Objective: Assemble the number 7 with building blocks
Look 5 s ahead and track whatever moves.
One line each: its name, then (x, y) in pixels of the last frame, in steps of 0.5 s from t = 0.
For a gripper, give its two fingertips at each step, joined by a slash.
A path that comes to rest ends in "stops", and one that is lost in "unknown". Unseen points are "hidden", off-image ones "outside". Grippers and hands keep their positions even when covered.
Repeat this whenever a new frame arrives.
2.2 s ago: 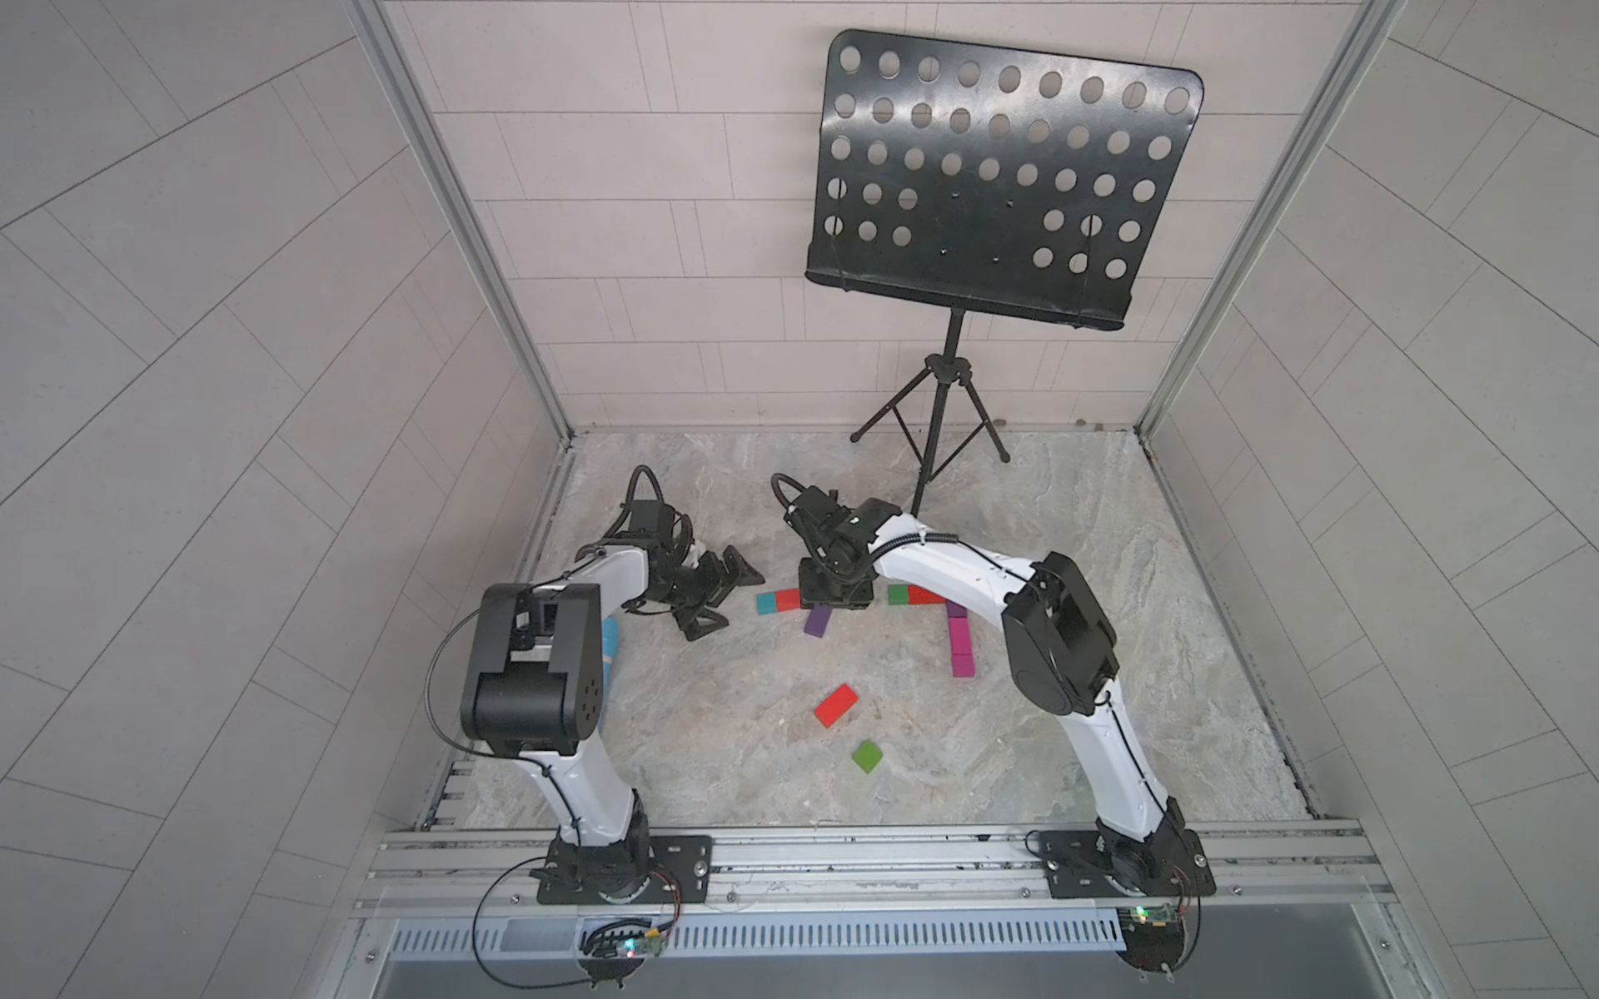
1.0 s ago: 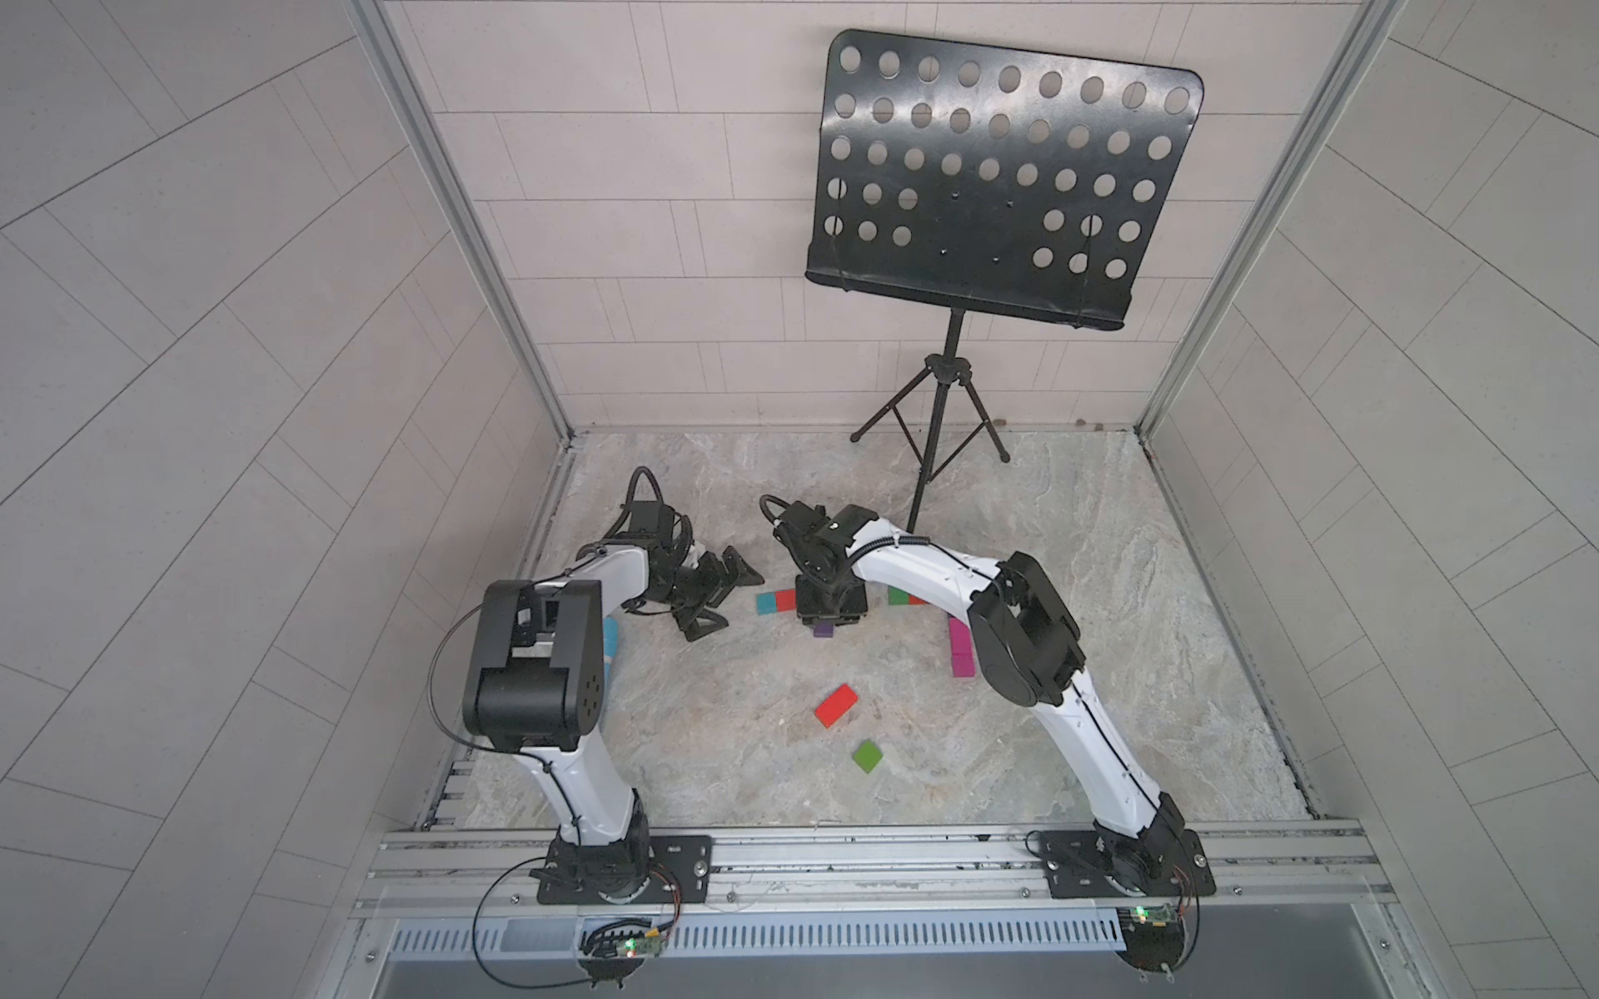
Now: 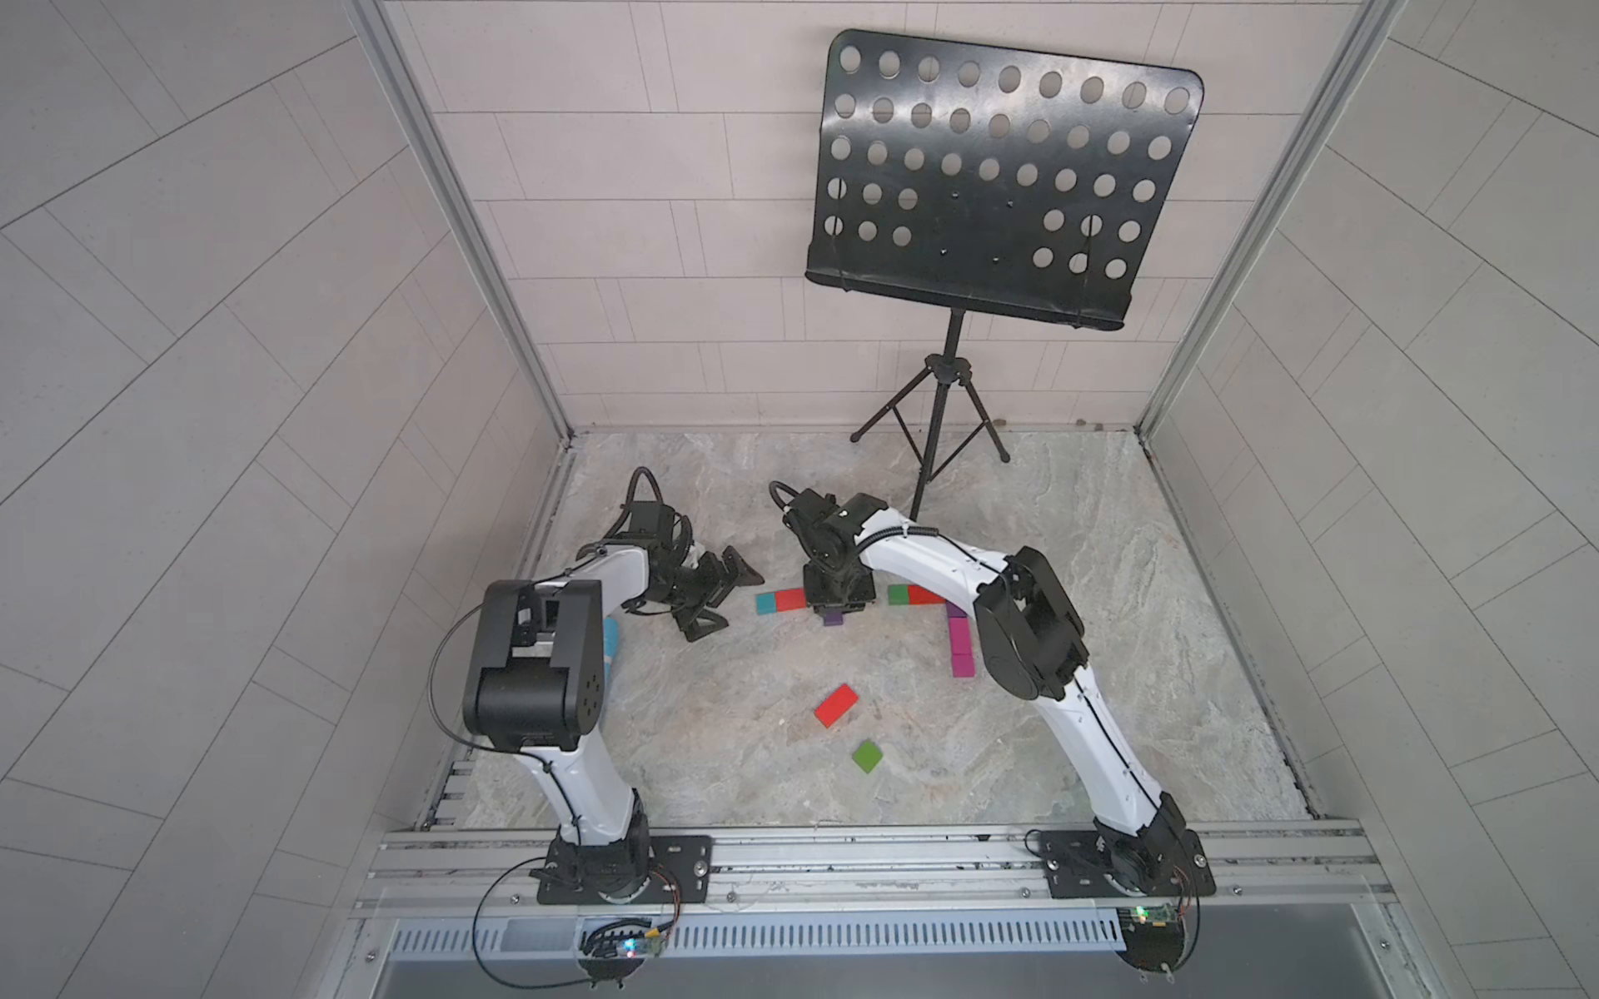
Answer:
left gripper: (729, 622)/(764, 582) (729, 622)/(764, 582) (729, 622)/(764, 582) (741, 614)/(775, 577) (753, 612)/(781, 582) stops

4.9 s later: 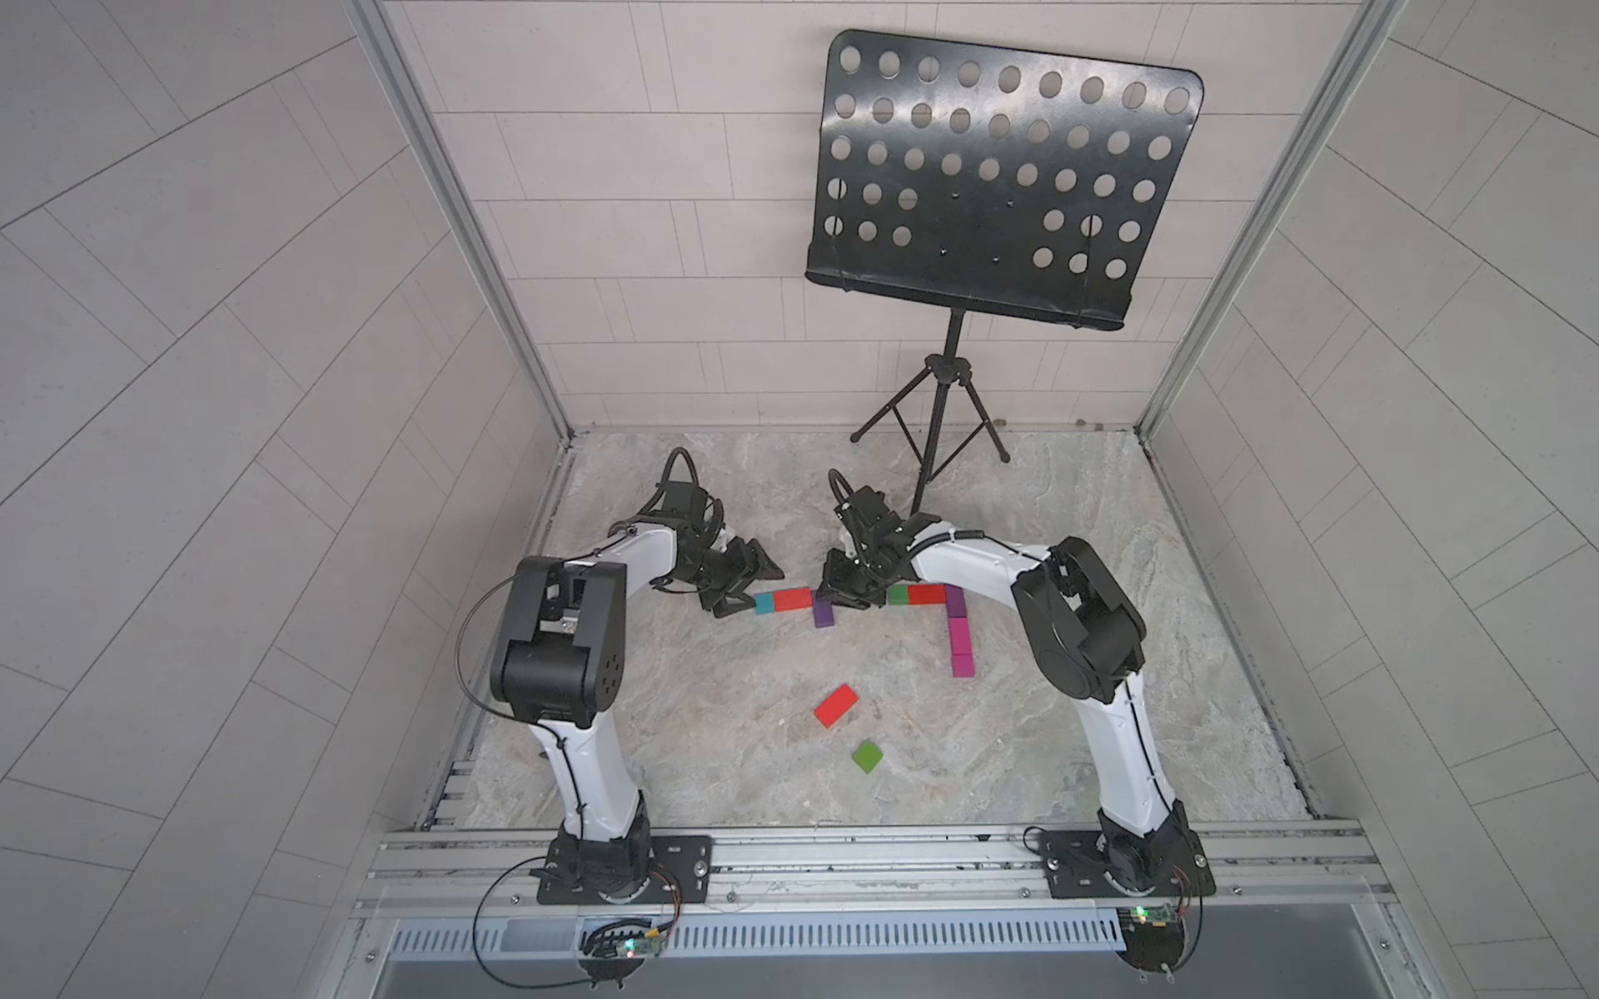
left gripper: (757, 604)/(784, 579) (757, 599)/(784, 572) (753, 601)/(783, 573) (736, 597)/(769, 567) (714, 618)/(752, 583) (708, 629)/(752, 591) (705, 642)/(750, 604) stops
right gripper: (819, 592)/(835, 604) (817, 594)/(832, 607) (815, 591)/(832, 603) (820, 594)/(835, 603) (837, 644)/(860, 648) (839, 677)/(899, 677) (824, 704)/(896, 715) (808, 705)/(870, 716) (819, 710)/(859, 714) (830, 712)/(859, 712) (832, 712)/(859, 709)

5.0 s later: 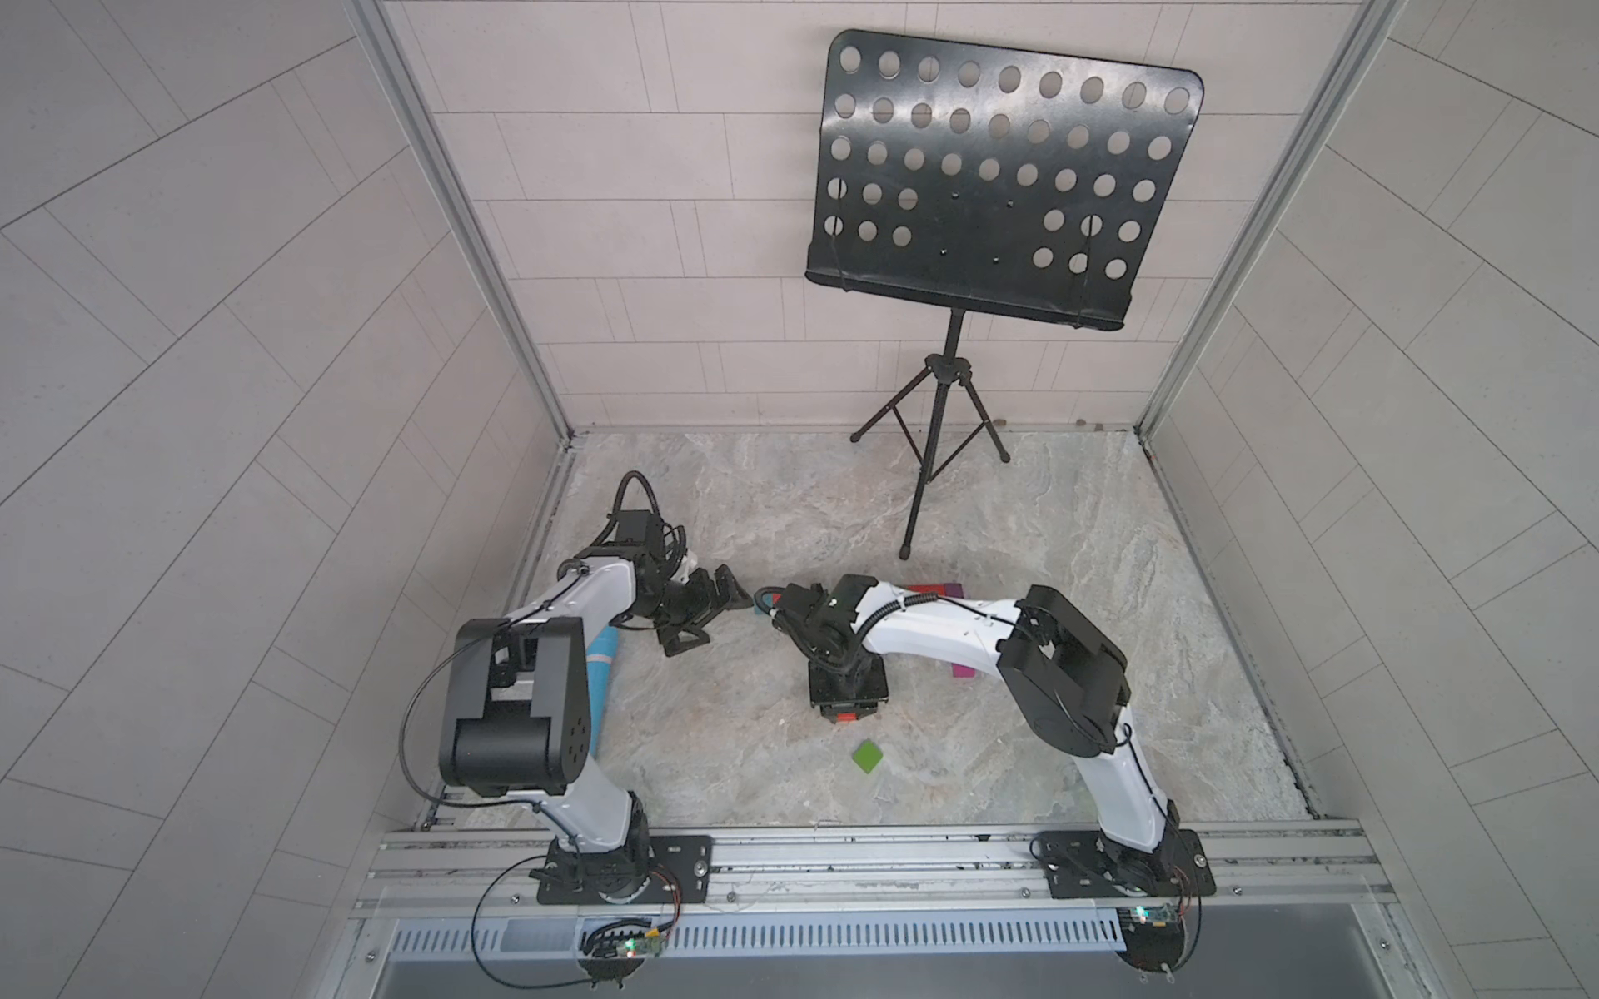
red rectangular block: (844, 702) (832, 679) (830, 662) (830, 658) stops
right gripper: (832, 712)/(859, 709) (819, 689)/(847, 687) (817, 672)/(844, 669) (817, 668)/(845, 665) (819, 659)/(847, 657) stops

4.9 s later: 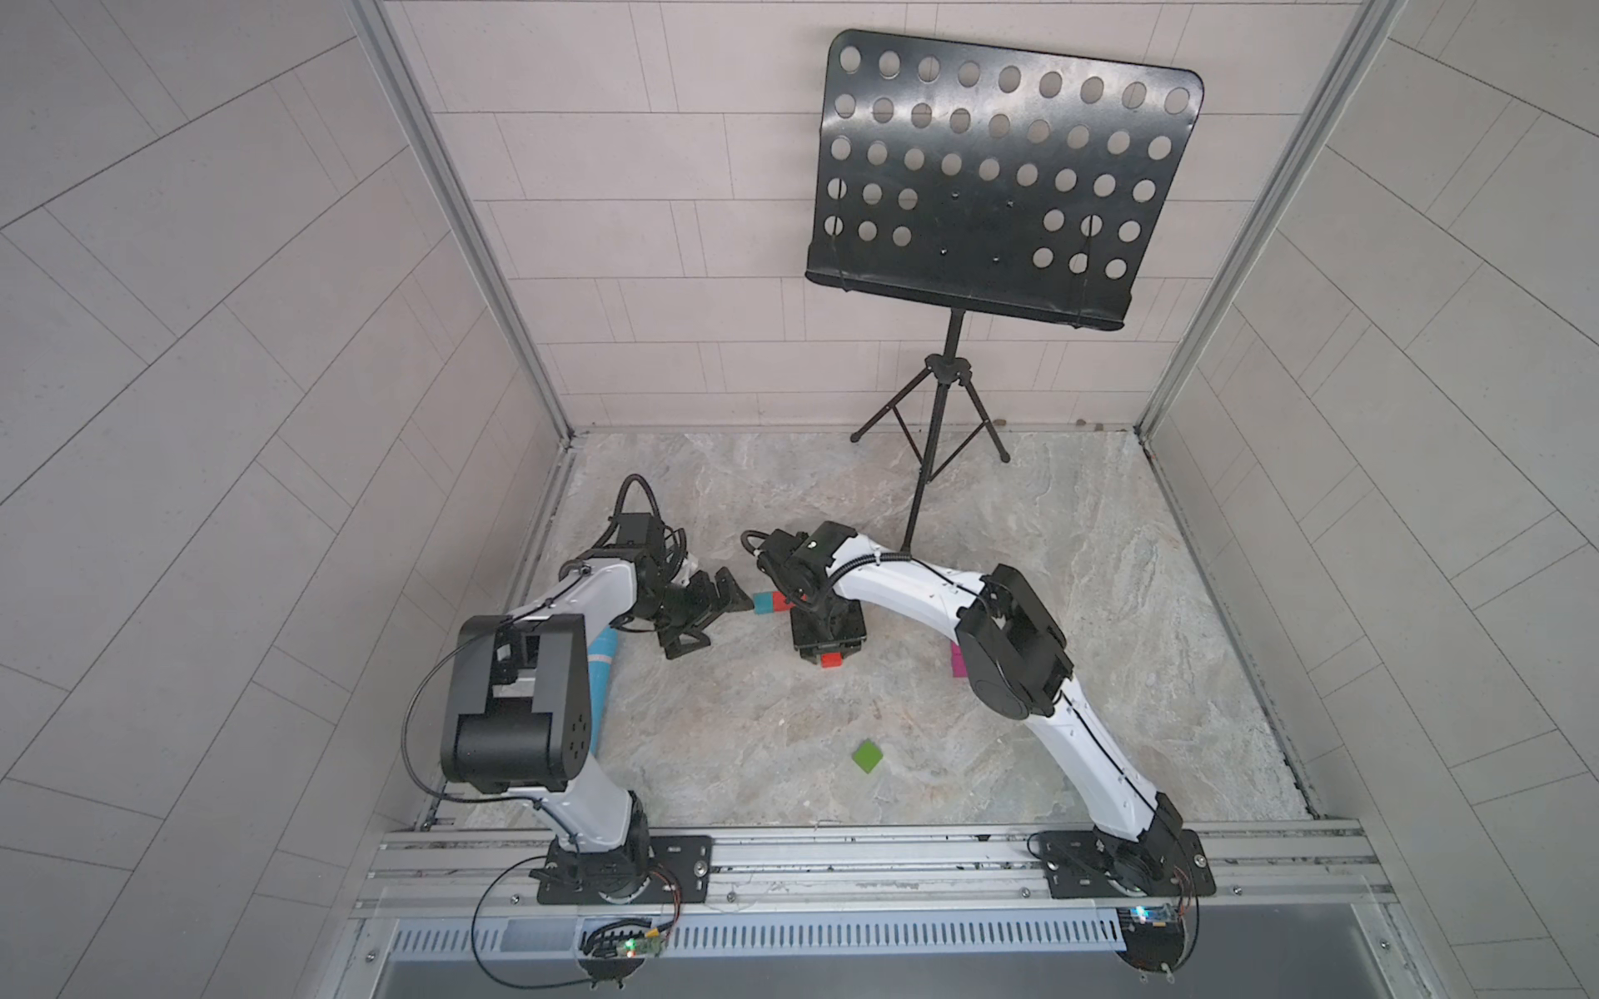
right gripper: (815, 654)/(844, 652) (815, 653)/(844, 650) (815, 652)/(844, 649) (815, 650)/(844, 648) (815, 649)/(844, 647) (815, 660)/(862, 654) (819, 676)/(867, 667) (827, 696)/(863, 685) (841, 692)/(865, 684) (840, 680)/(858, 675) (832, 678)/(849, 673)

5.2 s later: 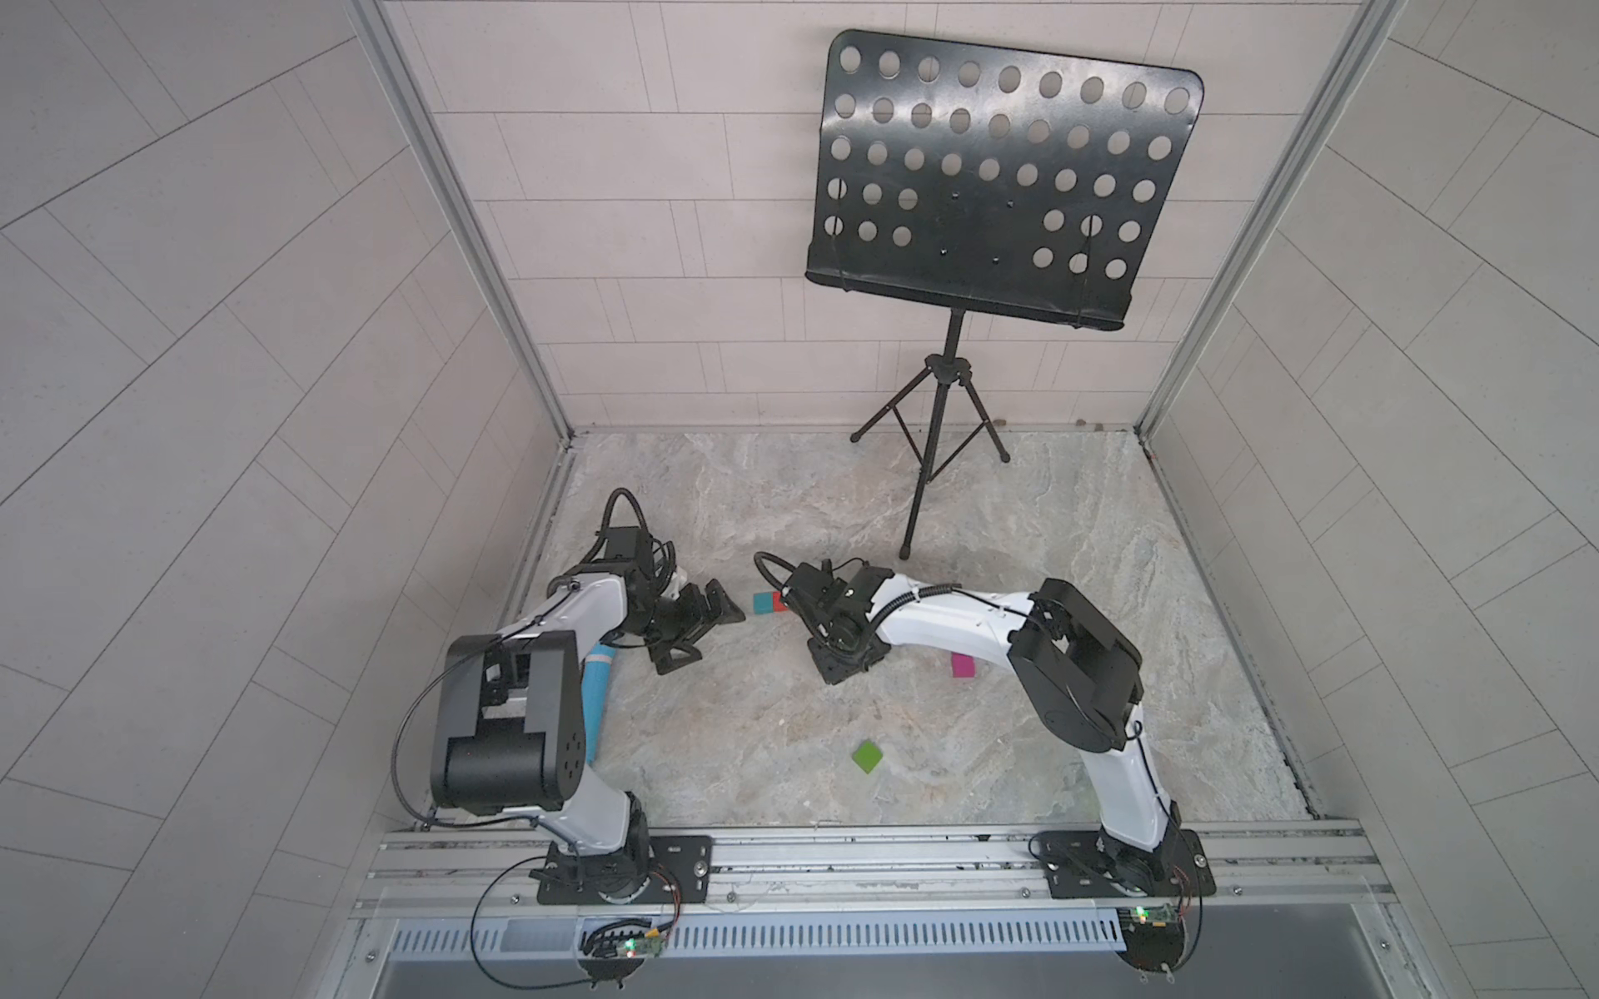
right gripper: (830, 679)/(847, 674) (830, 679)/(847, 674) (843, 724)/(868, 713) (856, 782)/(884, 767) (838, 769)/(863, 758) (820, 752)/(845, 744) (817, 692)/(842, 687) stops

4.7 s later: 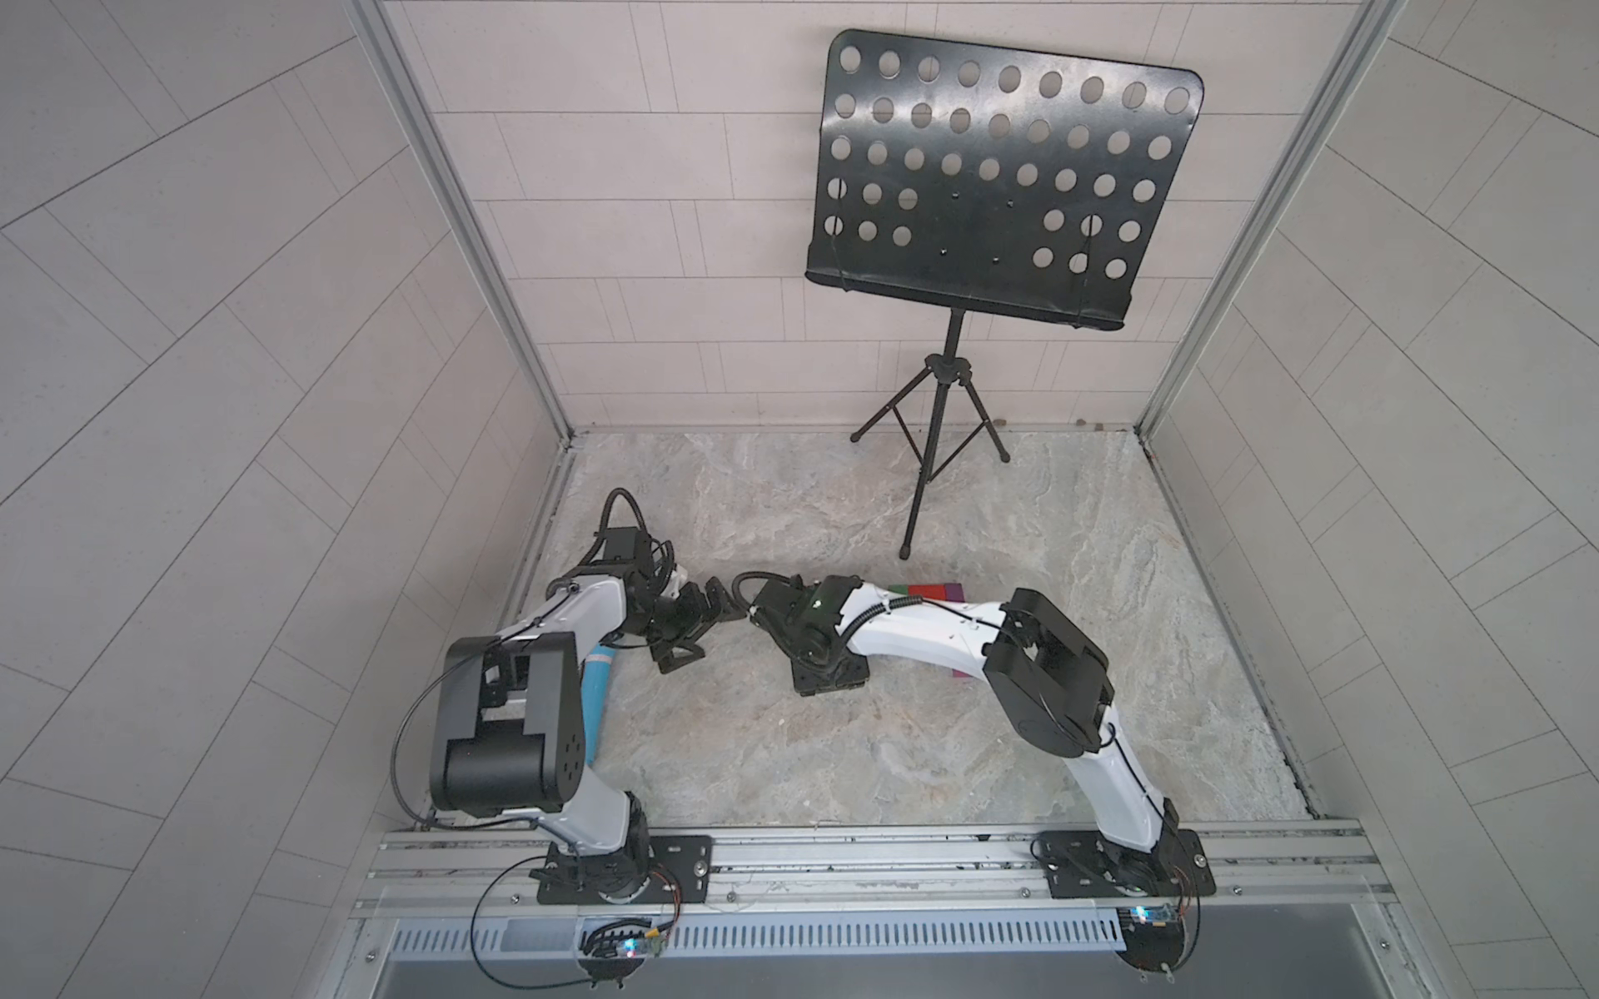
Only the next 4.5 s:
right gripper: (812, 689)/(837, 684) (815, 694)/(839, 689) (815, 686)/(839, 684) (815, 684)/(839, 681) (815, 682)/(839, 679) (815, 682)/(839, 679) (815, 680)/(839, 677) (812, 679)/(842, 677) (822, 640)/(856, 641) (869, 613)/(904, 617)

